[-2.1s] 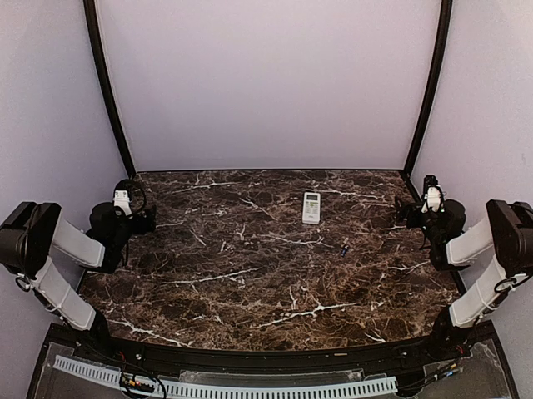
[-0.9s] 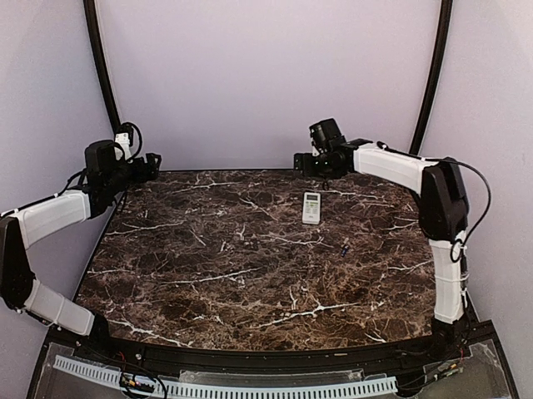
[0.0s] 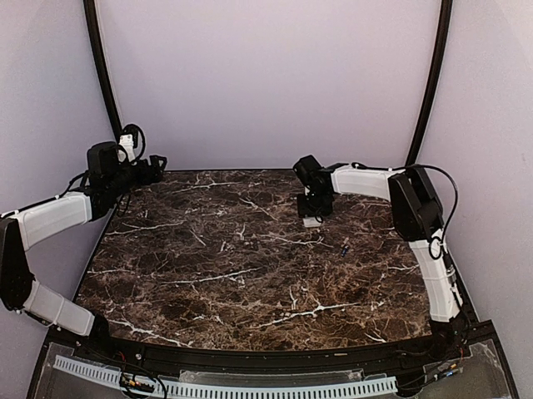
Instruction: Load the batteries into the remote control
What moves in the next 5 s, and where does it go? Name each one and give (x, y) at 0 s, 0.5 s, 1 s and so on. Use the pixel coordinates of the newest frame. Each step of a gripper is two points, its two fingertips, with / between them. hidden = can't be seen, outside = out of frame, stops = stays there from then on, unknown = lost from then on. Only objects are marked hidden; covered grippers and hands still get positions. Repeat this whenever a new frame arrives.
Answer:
white remote control: (311, 211) (291, 211) (260, 233) (259, 239) (259, 231) (259, 188) (263, 187) (263, 186) (262, 187) (261, 189) (260, 194)
white battery cover: hidden hidden hidden hidden hidden (281, 171) (274, 161) (274, 158) (273, 158) (272, 161) (272, 166)
robot's left gripper: (142, 162)/(166, 160) (203, 188)/(219, 217) (235, 209)/(237, 239) (240, 220)/(239, 236) (240, 229)/(239, 235) (241, 197)/(243, 204) (248, 208)/(249, 212) (248, 207)/(248, 211) (250, 203)/(252, 216) (254, 208)/(255, 212) (254, 216)/(255, 219)
robot's right gripper: (302, 214)/(317, 213) (285, 205)/(298, 202) (260, 243)/(269, 235) (258, 247)/(266, 239) (257, 244)/(266, 236) (278, 195)/(285, 166) (273, 191)/(275, 171) (256, 198)/(256, 192) (255, 200)/(254, 196) (254, 201)/(253, 190) (277, 172)/(282, 143)

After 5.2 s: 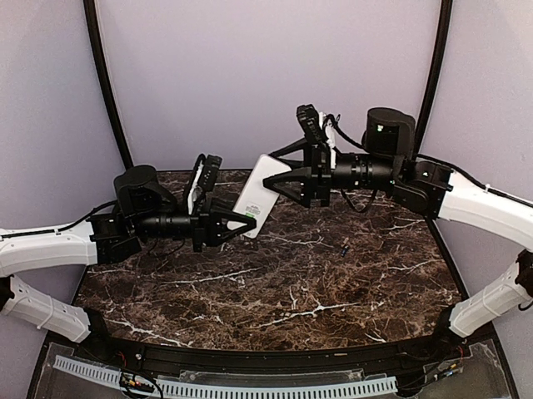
white remote control: (259, 196) (257, 199) (257, 203) (254, 212) (251, 219) (249, 222) (248, 215) (244, 205) (243, 204) stops
white battery cover: (272, 168) (270, 172) (271, 176) (270, 188) (267, 195) (266, 198) (266, 192) (263, 184) (263, 185) (263, 191) (261, 191)
robot's left gripper: (254, 219)/(255, 223) (253, 221)/(253, 225) (250, 224)/(251, 229) (246, 231)/(247, 235) (242, 240)/(243, 244) (242, 240)/(242, 245) (236, 222)/(243, 245) (228, 199)/(245, 241) (230, 194)/(243, 218) (232, 203)/(244, 228) (226, 207)/(238, 231)
robot's right gripper: (264, 183)/(268, 160) (261, 181)/(261, 173) (264, 185)/(264, 180) (266, 194)/(266, 190) (269, 187)/(269, 175) (254, 216)/(254, 209) (253, 213)/(254, 210) (248, 198)/(250, 198) (246, 190)/(248, 191) (245, 191)/(260, 190) (249, 193)/(251, 193)

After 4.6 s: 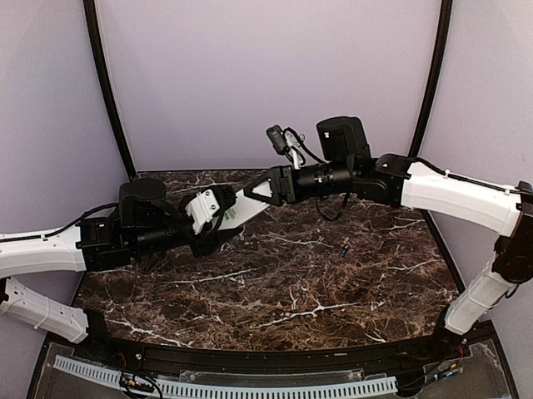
white remote control: (242, 208) (240, 207) (238, 207) (239, 209) (239, 211) (239, 214) (238, 216) (242, 218) (245, 220) (240, 229) (240, 246)
white battery cover: (262, 191) (261, 190) (260, 190) (261, 194) (261, 197) (261, 201) (260, 205) (263, 208) (267, 212) (261, 223) (261, 245)
robot's left gripper: (230, 205)/(242, 229) (227, 207)/(239, 231) (224, 207)/(236, 230) (222, 205)/(234, 229) (224, 208)/(235, 233) (223, 211)/(234, 236) (222, 212)/(233, 237) (224, 212)/(234, 237) (225, 211)/(233, 237) (222, 213)/(229, 237) (228, 232)/(225, 249)
robot's right gripper: (246, 192)/(258, 190) (252, 194)/(254, 194) (256, 193)/(263, 194) (266, 189)/(271, 189) (265, 195)/(269, 195) (265, 201)/(267, 201) (268, 202)/(272, 202) (259, 205)/(270, 202) (259, 215)/(267, 211) (270, 223)/(278, 219) (284, 228)/(295, 222)

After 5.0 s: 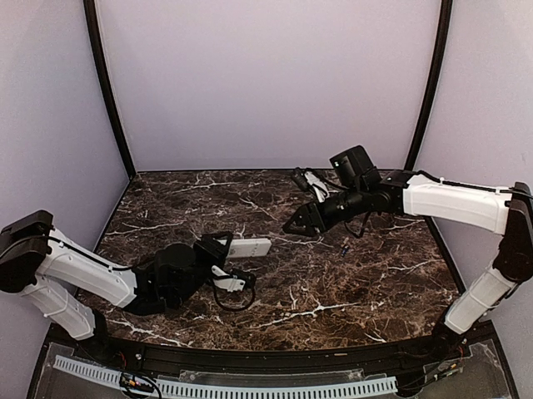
white remote control: (240, 248) (249, 244) (256, 241) (255, 231) (254, 224) (251, 221) (248, 218) (239, 190) (243, 223) (241, 246) (234, 259)
white battery cover: (261, 247) (270, 244) (277, 242) (277, 231) (277, 225) (275, 225) (277, 272) (280, 292) stops
robot's left gripper: (231, 234)/(226, 249) (245, 225)/(239, 237) (248, 227)/(241, 238) (245, 215)/(240, 227) (244, 212)/(239, 224) (241, 209)/(237, 222) (237, 205)/(235, 219) (225, 183)/(232, 204) (228, 229)/(233, 254) (224, 232)/(228, 256) (220, 262)/(224, 280)
robot's right gripper: (285, 229)/(296, 223) (285, 233)/(294, 223) (276, 247)/(281, 232) (285, 253)/(293, 236) (281, 236)/(291, 218) (275, 241)/(280, 227) (282, 248)/(287, 232) (289, 240)/(298, 224) (284, 224)/(289, 184) (278, 244)/(278, 208) (289, 253)/(298, 227)

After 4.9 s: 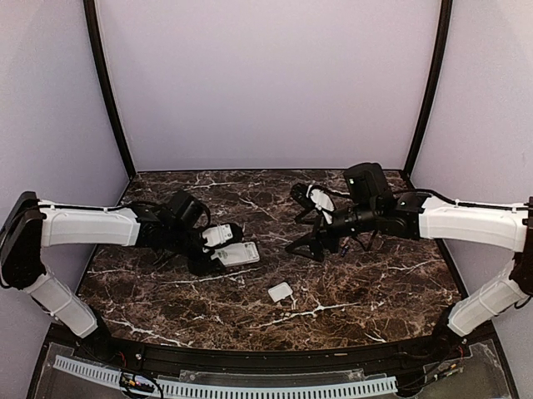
white remote control: (234, 255) (235, 269) (235, 277) stops
small copper-tipped battery: (345, 243) hidden hidden (345, 243) (345, 243) (345, 243) (344, 242) (342, 242) (327, 230) (304, 208) (296, 206)
robot's left gripper: (220, 253)/(225, 271) (221, 267)/(224, 284) (223, 264)/(225, 293) (218, 267)/(220, 297) (211, 214)/(230, 239) (207, 220)/(228, 242) (209, 223)/(230, 245) (209, 223)/(229, 245) (208, 224)/(228, 246) (208, 216)/(229, 239) (207, 206)/(227, 229)
robot's right gripper: (287, 250)/(295, 222) (294, 258)/(303, 231) (297, 255)/(309, 227) (317, 213)/(341, 199) (351, 213)/(361, 216) (341, 229)/(352, 231) (341, 237)/(349, 238) (341, 238)/(343, 238) (332, 238)/(333, 238) (313, 212)/(314, 212) (292, 190)/(293, 191)

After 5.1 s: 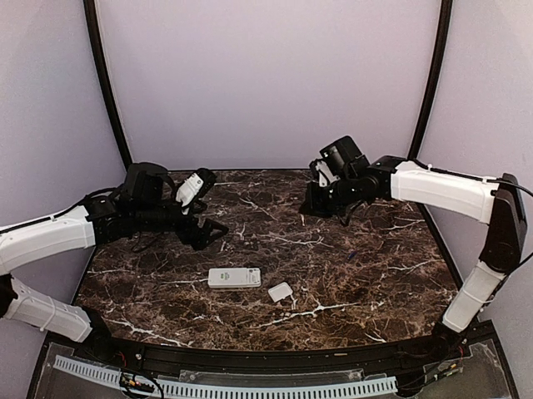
white remote control: (235, 278) (235, 278) (235, 278) (235, 278) (235, 278) (235, 278) (236, 278) (244, 283) (251, 291) (256, 298) (255, 298)
small copper-tipped battery: (302, 218) (312, 270) (298, 276) (295, 256) (291, 247) (291, 249) (292, 252) (294, 258) (291, 262) stops
robot's left gripper: (207, 208)/(227, 231) (208, 211)/(228, 233) (208, 248)/(221, 276) (210, 251)/(217, 283) (213, 263)/(215, 295) (219, 265)/(220, 296) (224, 269)/(225, 292) (238, 282)/(239, 301) (240, 292)/(244, 311) (243, 294)/(248, 324) (236, 282)/(243, 315)
robot's right gripper: (301, 212)/(302, 212) (313, 275)/(315, 275) (294, 271)/(296, 271) (291, 255)/(293, 254) (287, 240)/(289, 240) (286, 240)/(287, 239) (287, 241)/(288, 241) (295, 251)/(296, 251) (285, 255)/(286, 255) (284, 258)/(286, 258) (285, 254)/(286, 253)

